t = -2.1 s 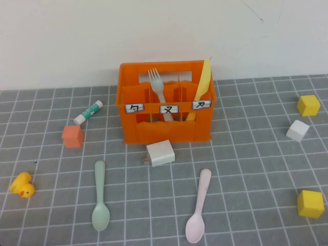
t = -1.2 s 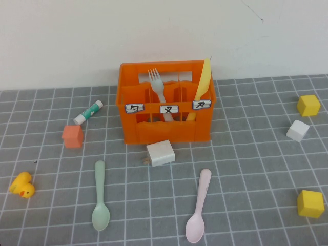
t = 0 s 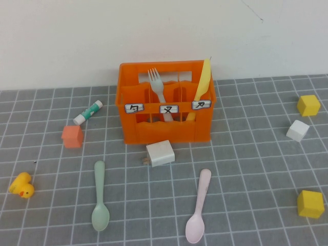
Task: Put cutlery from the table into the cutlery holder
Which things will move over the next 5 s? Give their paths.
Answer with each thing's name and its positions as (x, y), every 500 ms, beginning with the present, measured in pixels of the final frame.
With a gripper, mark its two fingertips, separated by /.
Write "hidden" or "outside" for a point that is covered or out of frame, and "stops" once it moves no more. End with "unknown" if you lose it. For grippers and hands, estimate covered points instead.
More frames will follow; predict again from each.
green spoon: (100, 197) (100, 197) (100, 197) (100, 197) (100, 197) (100, 197) (100, 197) (99, 197) (95, 199) (93, 196) (100, 141)
robot's left gripper: outside outside outside (73, 207)/(73, 207) (120, 177)/(120, 177) (87, 185)/(87, 185) (105, 185)/(105, 185) (86, 182)/(101, 180) (89, 191)/(104, 189) (93, 191)/(100, 191) (98, 145)/(105, 144)

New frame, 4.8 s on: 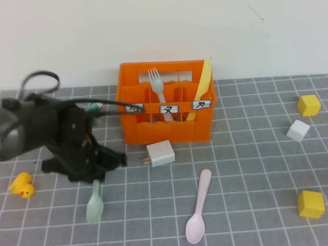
green spoon: (95, 190) (106, 67) (118, 69) (130, 71) (138, 81) (142, 110) stops
robot's left gripper: (96, 179)/(103, 179) (107, 55)/(113, 54) (132, 23)/(139, 24) (139, 50)/(145, 52) (136, 61)/(150, 66) (100, 22)/(101, 23) (3, 94)/(3, 95) outside stops
robot's right gripper: outside outside outside outside outside outside outside (325, 137)/(325, 137) (234, 202)/(234, 202) (224, 198)/(224, 198) (206, 196)/(221, 190)

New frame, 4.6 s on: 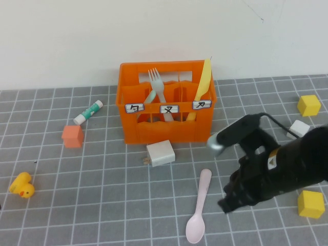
pink spoon: (199, 207) (201, 209) (203, 210) (206, 212) (207, 211) (165, 146) (116, 40) (125, 54) (133, 76) (140, 97) (143, 106)
robot's right gripper: (228, 192)/(228, 192) (197, 192)/(216, 186) (191, 196)/(210, 190) (202, 218)/(218, 204) (203, 213)/(207, 208) (162, 147)/(166, 142) (110, 35)/(116, 31) (120, 55)/(126, 52) (122, 70)/(131, 66) (110, 35)/(125, 25) (194, 4)/(194, 4)

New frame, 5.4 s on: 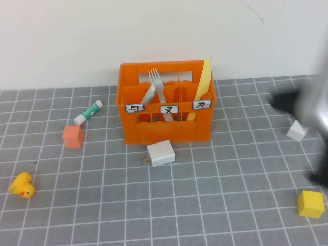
robot's right gripper: (275, 101)/(275, 101) outside outside outside outside outside outside outside outside outside outside

